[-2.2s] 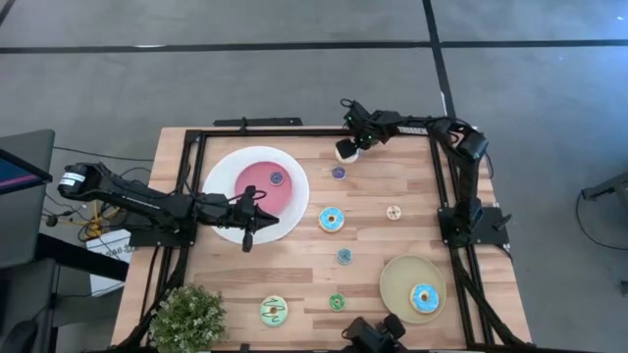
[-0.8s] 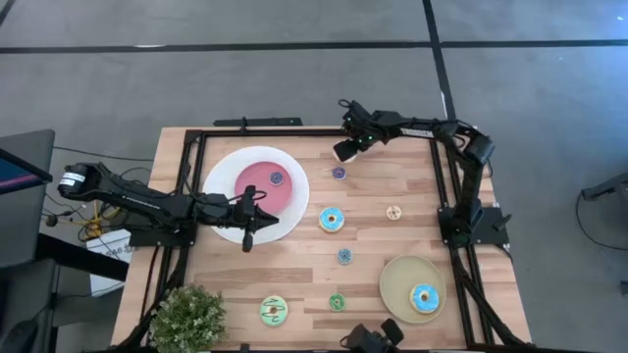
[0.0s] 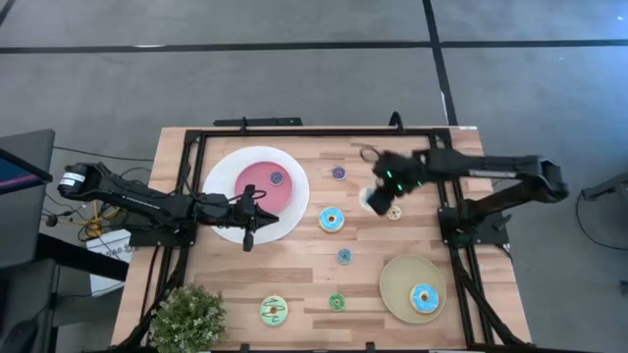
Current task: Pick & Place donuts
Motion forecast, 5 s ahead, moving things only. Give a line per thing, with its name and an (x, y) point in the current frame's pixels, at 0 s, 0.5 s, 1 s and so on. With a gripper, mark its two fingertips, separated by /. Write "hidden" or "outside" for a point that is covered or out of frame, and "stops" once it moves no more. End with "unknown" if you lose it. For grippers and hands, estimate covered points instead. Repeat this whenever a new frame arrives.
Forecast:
white iced donut with blue drizzle: (372, 199) (393, 243) (408, 261) (413, 266) (414, 270) stops
robot's right gripper: (375, 199)/(379, 193) (399, 244)/(404, 239) (413, 264)/(418, 259) (414, 267)/(419, 262) (415, 270)/(420, 265) (413, 270)/(418, 265) (412, 271)/(419, 264) (413, 269)/(421, 262) (414, 269)/(420, 263) (417, 290)/(422, 283) (420, 283)/(427, 277)

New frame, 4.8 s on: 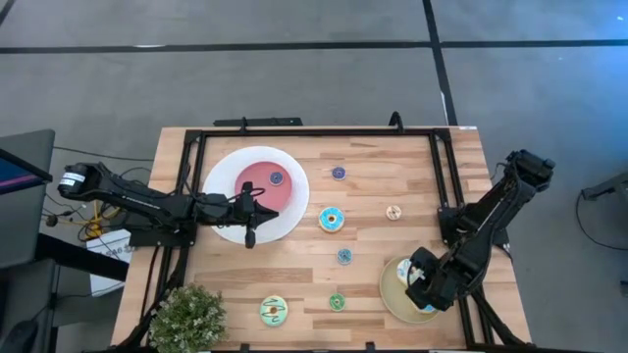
robot's left gripper: (279, 213)/(279, 214) (279, 213)/(279, 214) (279, 213)/(279, 214) (279, 213)/(279, 214) (279, 215)/(279, 216) (280, 217)/(280, 218) (299, 227)/(299, 228) (334, 226)/(334, 227) (346, 178)/(351, 188) (337, 159)/(348, 174) (333, 160)/(347, 173)
robot's right gripper: (420, 288)/(426, 282) (419, 280)/(426, 274) (418, 277)/(425, 271) (420, 283)/(424, 275) (401, 236)/(405, 227) (381, 224)/(383, 215) (376, 203)/(378, 197) (379, 208)/(381, 202) stops

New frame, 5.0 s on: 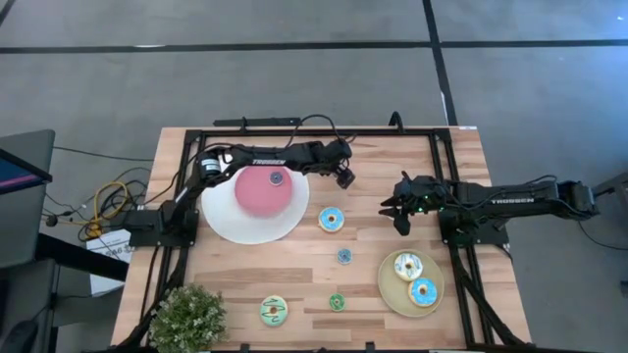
robot's left gripper: (333, 160)/(347, 173) (330, 160)/(346, 171) (332, 166)/(347, 176) (333, 166)/(346, 176) (333, 167)/(345, 176) (333, 168)/(345, 176) (334, 169)/(344, 177) (335, 170)/(344, 177) (336, 172)/(346, 179) (317, 162)/(326, 172) (251, 173)/(262, 181)

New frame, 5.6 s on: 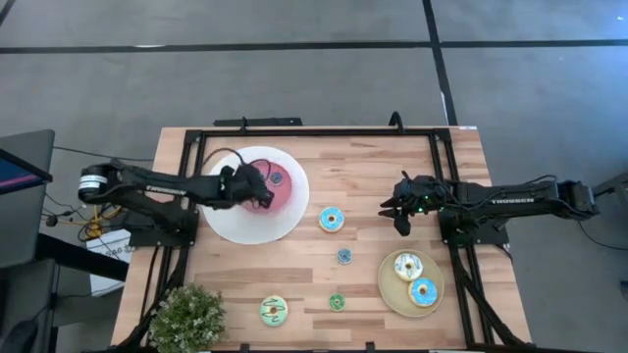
robot's left gripper: (254, 177)/(265, 183) (252, 175)/(263, 181) (251, 171)/(262, 176) (249, 169)/(261, 174) (252, 167)/(265, 173) (277, 187)/(282, 194) (283, 223)/(284, 225) (280, 239)/(280, 239) stops
robot's right gripper: (379, 213)/(380, 207) (379, 213)/(380, 207) (379, 213)/(380, 207) (379, 213)/(380, 207) (379, 213)/(380, 207) (379, 213)/(380, 207) (377, 211)/(378, 205) (358, 207)/(360, 200) (341, 215)/(345, 202) (332, 218)/(337, 205) (332, 217)/(338, 205)

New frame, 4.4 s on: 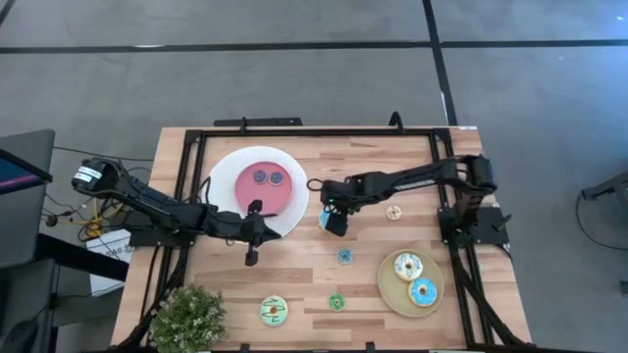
blue sprinkled donut: (331, 219) (331, 218) (334, 218) (337, 219) (374, 253) (390, 280) (397, 284) (397, 278) stops
robot's right gripper: (332, 218)/(337, 205) (332, 217)/(338, 205) (333, 216)/(338, 207) (338, 217)/(341, 209) (376, 248)/(379, 240) (391, 276)/(395, 269) (398, 286)/(403, 279) (399, 276)/(404, 269) (399, 275)/(404, 269) (399, 277)/(406, 268) (402, 279)/(411, 267)

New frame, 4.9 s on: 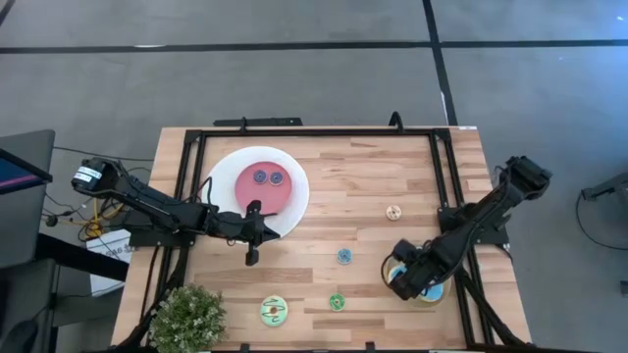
robot's right gripper: (402, 279)/(411, 268) (417, 263)/(426, 254) (426, 270)/(434, 264) (416, 271)/(422, 266) (409, 269)/(414, 262) (388, 231)/(394, 224) (390, 215)/(404, 204) (387, 215)/(403, 203) (388, 217)/(401, 208) (391, 216)/(398, 211) (362, 207)/(367, 202)

